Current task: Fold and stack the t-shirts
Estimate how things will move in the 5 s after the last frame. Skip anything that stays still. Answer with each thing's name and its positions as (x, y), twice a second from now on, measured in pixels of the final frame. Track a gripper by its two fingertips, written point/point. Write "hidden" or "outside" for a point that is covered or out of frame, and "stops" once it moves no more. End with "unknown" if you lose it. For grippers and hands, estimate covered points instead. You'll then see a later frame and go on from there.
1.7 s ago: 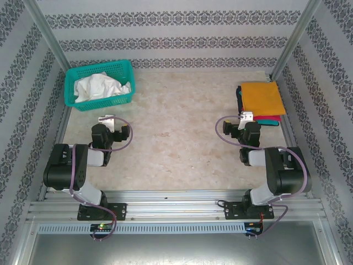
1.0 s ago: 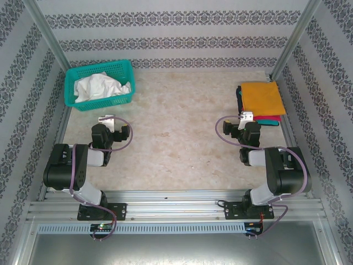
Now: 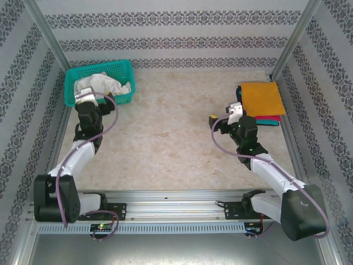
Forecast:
white t-shirt with daisy print: (100, 88) (106, 82) (112, 77) (121, 77) (143, 98) (160, 115) (163, 115) (163, 115) (170, 113) (177, 110) (177, 108)
robot's left gripper: (86, 100)/(107, 94) (95, 87)/(112, 80) (109, 83)/(109, 83) (107, 43)/(107, 43) (143, 45)/(144, 45) (149, 84)/(167, 85) (139, 125)/(152, 117) (154, 123)/(156, 120) (153, 121)/(153, 120) (138, 107)/(139, 106) (130, 105)/(131, 104)
robot's right gripper: (213, 115)/(232, 110) (197, 121)/(213, 112) (195, 126)/(210, 115) (193, 128)/(208, 116) (194, 127)/(209, 116) (192, 128)/(207, 119) (181, 123)/(196, 120) (179, 125)/(191, 123) (181, 118)/(182, 118) (212, 92)/(212, 92) (218, 101)/(218, 101)

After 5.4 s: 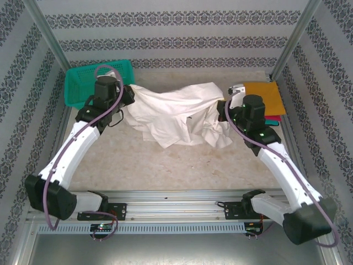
white t-shirt with daisy print: (178, 115) (179, 124) (183, 129) (186, 133) (189, 137) (189, 139) (189, 139) (182, 142) (175, 144) (172, 143) (171, 137)
robot's left gripper: (129, 91)/(130, 91) (144, 98)/(150, 96) (133, 114)/(149, 106) (125, 124)/(141, 117) (127, 124)/(143, 116) (151, 137)/(162, 132) (160, 142)/(163, 141) (157, 137)/(157, 137) (147, 141)/(147, 141) (145, 141)/(145, 141) (141, 125)/(141, 125)
robot's right gripper: (219, 101)/(219, 101) (213, 105)/(218, 105) (202, 112)/(217, 111) (210, 124)/(224, 125) (194, 143)/(205, 142) (201, 131)/(213, 133) (201, 132)/(213, 134) (211, 136)/(211, 136) (201, 130)/(213, 131) (187, 158)/(194, 154) (220, 119)/(220, 119)

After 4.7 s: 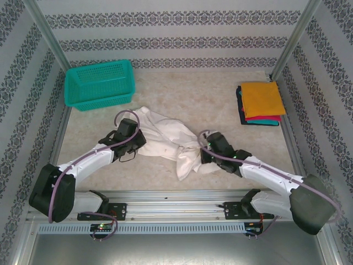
white t-shirt with daisy print: (171, 141) (172, 135) (172, 128) (173, 122) (173, 122) (173, 122) (174, 130) (174, 132) stops
robot's left gripper: (143, 139)/(143, 139) (139, 98)/(139, 98) (137, 108)/(137, 108) (120, 140)/(133, 128) (107, 142)/(119, 128) (108, 144)/(120, 131) (120, 151)/(132, 138) (126, 149)/(134, 135) (132, 147)/(134, 131) (135, 144)/(135, 136) (134, 138)/(134, 138)
robot's right gripper: (203, 151)/(203, 151) (227, 87)/(227, 87) (216, 102)/(221, 101) (179, 137)/(190, 131) (143, 145)/(150, 139) (147, 141)/(147, 141) (149, 150)/(149, 150) (149, 142)/(149, 142) (148, 142)/(148, 142) (148, 142)/(148, 142) (154, 141)/(163, 132)

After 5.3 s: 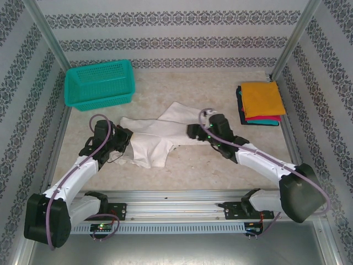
white t-shirt with daisy print: (171, 134) (171, 134) (169, 134) (166, 132) (164, 135) (163, 136) (163, 136) (162, 136) (163, 130) (180, 96) (187, 93)
robot's left gripper: (132, 133)/(132, 133) (131, 135)/(131, 135) (131, 133)/(131, 133) (126, 107)/(126, 107) (116, 120)/(116, 120) (114, 124)/(114, 124) (113, 125)/(113, 125) (112, 125)/(112, 125) (110, 110)/(110, 110) (94, 56)/(94, 56) (85, 51)/(85, 51)
robot's right gripper: (188, 127)/(201, 127) (227, 140)/(233, 144) (230, 132)/(230, 132) (236, 110)/(236, 110) (223, 138)/(233, 145) (225, 134)/(230, 145) (224, 126)/(225, 137) (226, 128)/(226, 129) (237, 102)/(237, 102) (280, 57)/(280, 57) (297, 55)/(297, 55)

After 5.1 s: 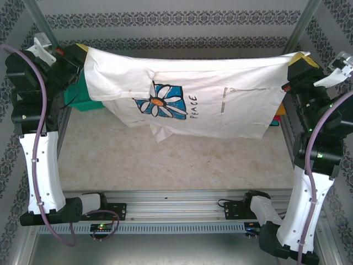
white t-shirt with daisy print: (189, 92) (190, 93) (192, 53) (187, 77) (181, 113) (182, 120) stops
teal plastic basket: (100, 84) (100, 84) (100, 84) (100, 84) (100, 84) (100, 84) (100, 84) (99, 84) (99, 84) (93, 85) (88, 86)
robot's left gripper: (85, 48)/(85, 48) (106, 43)/(106, 43) (110, 13)/(110, 13) (110, 39)/(110, 39) (126, 130)/(126, 130) (122, 143)/(123, 143) (112, 137)/(125, 124) (141, 100)/(157, 94) (139, 87)/(155, 81) (131, 95)/(147, 88) (127, 95)/(142, 87)
robot's right gripper: (298, 55)/(298, 55) (282, 44)/(282, 44) (284, 1)/(284, 1) (279, 43)/(279, 43) (241, 135)/(241, 135) (244, 155)/(244, 155) (240, 137)/(253, 148) (229, 132)/(243, 140) stops

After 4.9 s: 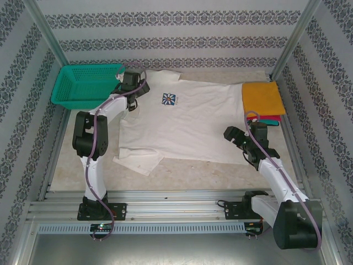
stack of folded colorful t-shirts: (261, 103) (261, 103) (261, 103) (261, 103) (266, 102) (269, 102) stops
robot's left gripper: (127, 94)/(142, 86) (136, 106)/(153, 99) (141, 127)/(156, 119) (141, 126)/(155, 117) (139, 126)/(153, 117) (140, 126)/(153, 117) (139, 128)/(152, 118) (138, 127)/(152, 117) (128, 128)/(142, 117) (103, 150)/(116, 136) (102, 151)/(115, 137)
robot's right gripper: (228, 131)/(242, 140) (224, 119)/(238, 126) (219, 108)/(232, 115) (219, 102)/(231, 110) (233, 99)/(246, 108) (232, 96)/(245, 105) (233, 87)/(245, 96) (234, 86)/(247, 94) (219, 98)/(234, 104) (163, 141)/(169, 138) (142, 167)/(143, 166)

